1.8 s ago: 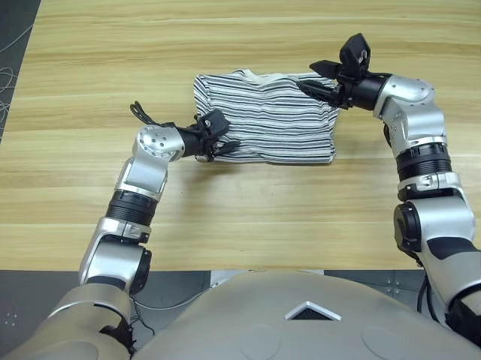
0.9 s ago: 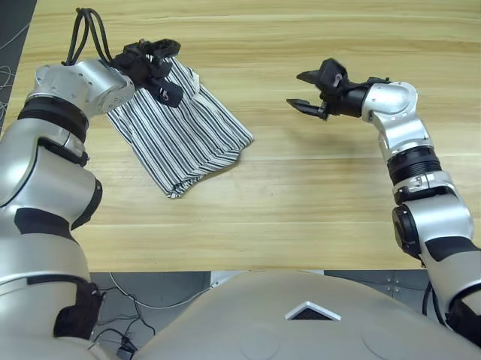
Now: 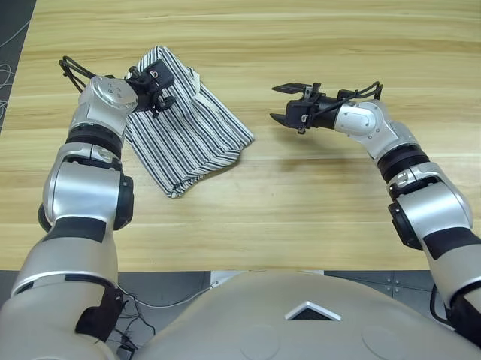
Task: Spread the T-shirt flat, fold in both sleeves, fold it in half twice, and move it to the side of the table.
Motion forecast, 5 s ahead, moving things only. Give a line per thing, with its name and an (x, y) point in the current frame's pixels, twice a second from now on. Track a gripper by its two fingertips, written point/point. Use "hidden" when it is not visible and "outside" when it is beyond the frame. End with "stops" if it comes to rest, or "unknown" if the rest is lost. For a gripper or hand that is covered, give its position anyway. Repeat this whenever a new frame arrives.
black and white striped T-shirt: (179, 124) (209, 133) (252, 156) (252, 155) (253, 154) (254, 153) (255, 151) (255, 151) (256, 150) (257, 149) (257, 146)
left gripper: (176, 99)/(168, 85) (219, 112)/(207, 98) (272, 139)/(263, 127) (273, 138)/(264, 125) (274, 137)/(265, 124) (274, 135)/(265, 122) stops
right gripper: (270, 114)/(271, 88) (274, 100)/(277, 72) (304, 173)/(300, 152) (287, 208)/(283, 187) (268, 217)/(264, 199) (304, 202)/(298, 183) (294, 227)/(288, 207) (276, 223)/(271, 201) (266, 214)/(262, 192) (259, 204)/(254, 182) (256, 196)/(251, 178)

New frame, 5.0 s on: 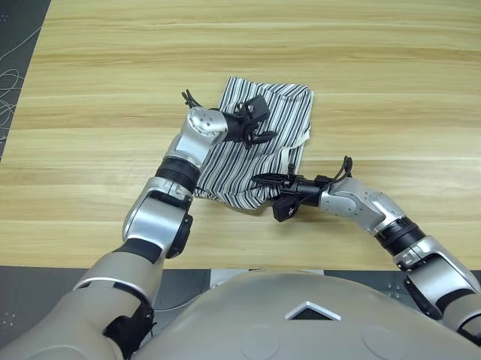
black and white striped T-shirt: (257, 146) (258, 147) (258, 148) (258, 148) (258, 148) (258, 148) (256, 153) (259, 163) (264, 175) (264, 160) (274, 147)
left gripper: (277, 133)/(268, 120) (277, 133)/(268, 120) (277, 133)/(268, 120) (277, 133)/(268, 120) (277, 133)/(268, 120) (277, 133)/(268, 120) (275, 130)/(264, 117) (260, 125)/(248, 112) (238, 118)/(225, 108) (243, 125)/(231, 115) (247, 128)/(236, 119)
right gripper: (256, 196)/(251, 178) (259, 205)/(255, 192) (259, 203)/(254, 186) (260, 204)/(255, 188) (261, 206)/(256, 193) (261, 203)/(256, 194) (268, 215)/(264, 209) (277, 228)/(274, 223) (284, 234)/(280, 229) (281, 171)/(281, 165) (290, 133)/(293, 125)

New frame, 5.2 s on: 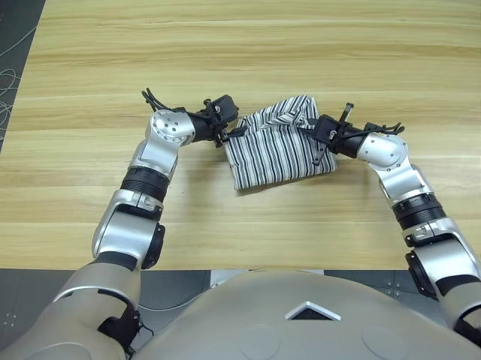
black and white striped T-shirt: (280, 144) (282, 138) (285, 132) (289, 125) (289, 125) (289, 125) (287, 125) (283, 124) stops
left gripper: (247, 128)/(236, 119) (247, 128)/(236, 115) (246, 127)/(236, 111) (245, 127)/(235, 109) (245, 126)/(235, 108) (245, 126)/(236, 108) (246, 117)/(234, 100) (246, 93)/(230, 79) (250, 110)/(235, 101) (254, 127)/(241, 122) (254, 132)/(245, 131)
right gripper: (295, 128)/(299, 120) (293, 119)/(298, 111) (291, 110)/(297, 103) (297, 86)/(305, 77) (293, 96)/(301, 85) (292, 81)/(303, 66) (291, 78)/(304, 61) (289, 124)/(297, 109) (288, 123)/(297, 108) stops

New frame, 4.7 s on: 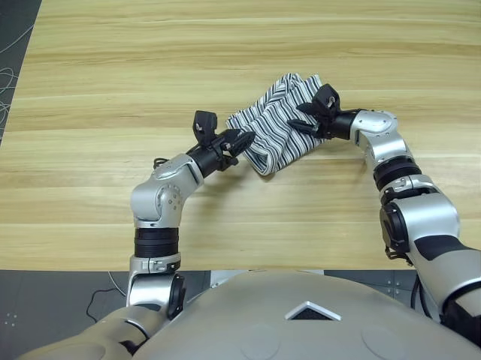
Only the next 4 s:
black and white striped T-shirt: (283, 124) (283, 124) (283, 124) (284, 124) (285, 123) (284, 119) (419, 114) (441, 121) (437, 121)
left gripper: (256, 133)/(243, 131) (253, 131)/(246, 131) (248, 127)/(243, 127) (242, 121)/(236, 121) (238, 114)/(232, 113) (237, 106)/(229, 105) (207, 78)/(198, 79) (203, 56)/(189, 50) (186, 128)/(169, 126)
right gripper: (286, 122)/(295, 107) (286, 122)/(295, 107) (286, 116)/(296, 102) (287, 108)/(298, 94) (289, 107)/(300, 93) (290, 113)/(302, 98) (437, 115)/(454, 105) outside (365, 128)/(393, 122)

